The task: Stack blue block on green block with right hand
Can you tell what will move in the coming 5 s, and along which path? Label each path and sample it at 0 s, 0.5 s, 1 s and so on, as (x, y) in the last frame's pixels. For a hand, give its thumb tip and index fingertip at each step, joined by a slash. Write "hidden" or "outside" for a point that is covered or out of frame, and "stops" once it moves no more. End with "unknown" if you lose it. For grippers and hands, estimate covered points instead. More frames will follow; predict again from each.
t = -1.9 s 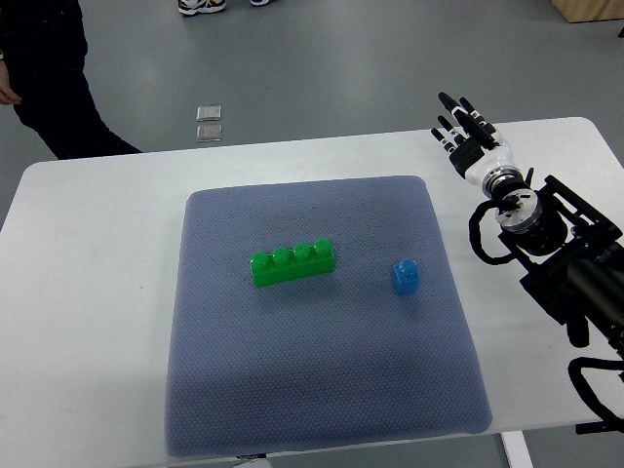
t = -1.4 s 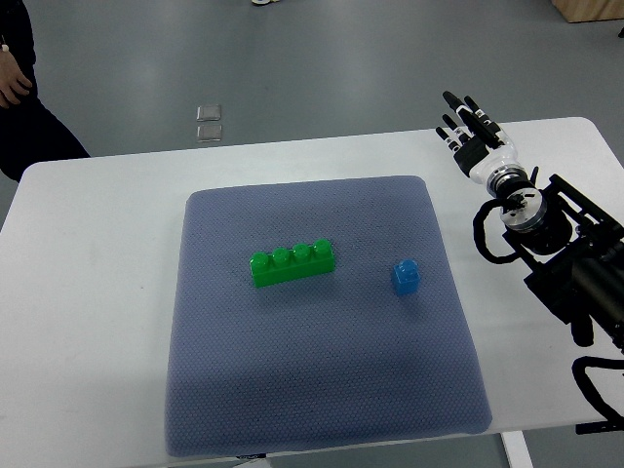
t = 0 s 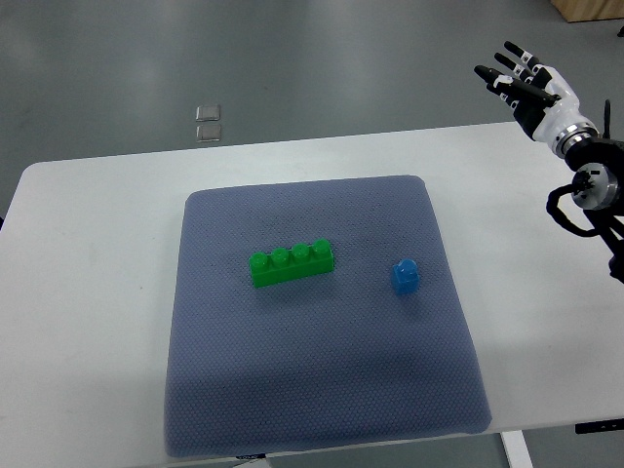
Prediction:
right robot hand: (477, 69)/(507, 44) (465, 134)/(459, 79) (451, 190)/(421, 120) (437, 233)/(397, 173) (422, 275)/(373, 226) (418, 290)/(368, 244) (417, 290)/(369, 247) (410, 289)/(369, 256) (408, 287)/(372, 262) (407, 286)/(374, 264) (406, 284)/(378, 268)

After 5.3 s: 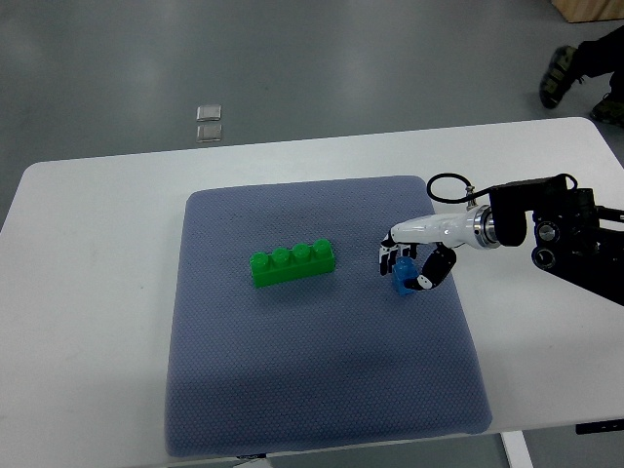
small blue block: (406, 277) (403, 275) (403, 273) (401, 269) (377, 231) (325, 219) (302, 230) (302, 236) (301, 238) (300, 241) (298, 245)
right robot hand: (406, 284)/(382, 273) (403, 282)/(385, 274) (402, 280)/(386, 273) (400, 276)/(386, 270) (376, 238)/(362, 232) (324, 227)/(310, 221) (300, 238)/(285, 232) (300, 244)/(285, 238) (299, 246)/(284, 240) (298, 249)/(283, 244) (296, 254)/(282, 248)

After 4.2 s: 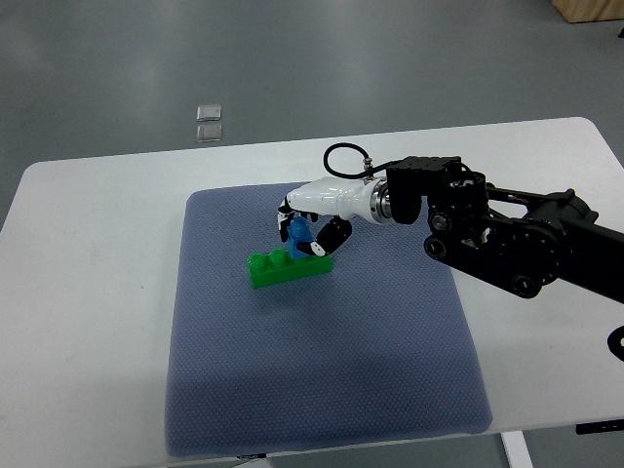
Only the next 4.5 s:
right robot hand: (298, 246)/(284, 241) (297, 251)/(283, 245) (296, 255)/(282, 250) (299, 261)/(278, 247) (306, 266)/(271, 238) (312, 272)/(264, 230) (314, 206)/(269, 150) (321, 128)/(303, 63) (347, 73)/(368, 31) (380, 80)/(404, 75)

